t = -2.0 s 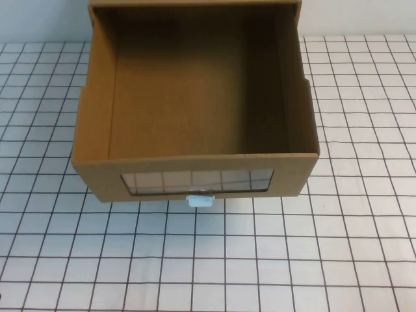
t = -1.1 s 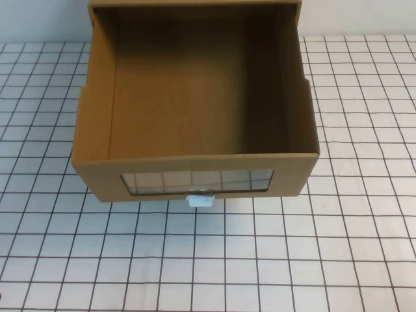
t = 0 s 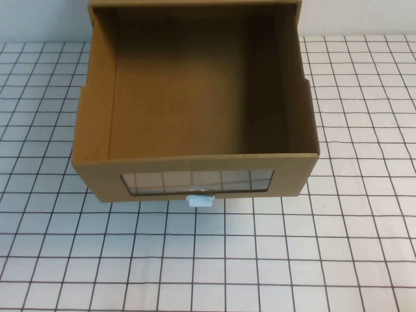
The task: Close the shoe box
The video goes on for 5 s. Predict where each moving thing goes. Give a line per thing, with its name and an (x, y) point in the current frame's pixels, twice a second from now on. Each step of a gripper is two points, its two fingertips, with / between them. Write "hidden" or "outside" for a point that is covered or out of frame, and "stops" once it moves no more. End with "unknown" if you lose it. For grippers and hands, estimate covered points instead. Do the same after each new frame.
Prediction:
brown cardboard shoe box drawer with window: (196, 103) (196, 103) (196, 103) (196, 103) (196, 103) (196, 103) (196, 103) (196, 103) (196, 104) (200, 109) (200, 85)
right gripper: outside outside outside outside outside outside outside outside (140, 274)/(134, 260) (134, 285)/(128, 275) (137, 223)/(131, 214)

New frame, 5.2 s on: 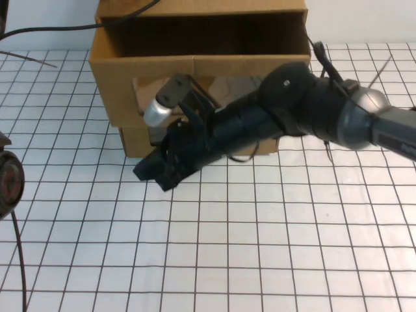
brown cardboard shoe box drawer with window: (200, 68) (202, 53) (200, 46) (198, 43) stops
left gripper: outside outside outside outside outside outside outside outside (20, 174)/(29, 178) (20, 194)/(30, 198) (21, 214)/(31, 218)
right gripper: (140, 178)/(135, 170) (146, 138)/(141, 130) outside outside outside outside outside outside outside outside outside

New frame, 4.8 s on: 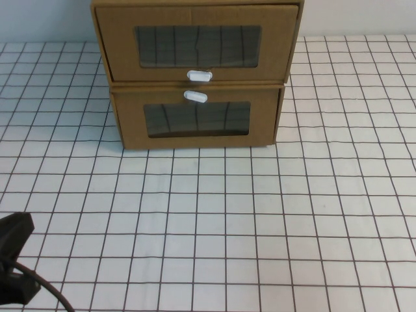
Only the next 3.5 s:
left gripper: (21, 214)/(31, 218) (21, 214)/(31, 218) (6, 210)/(16, 214) outside outside outside outside outside

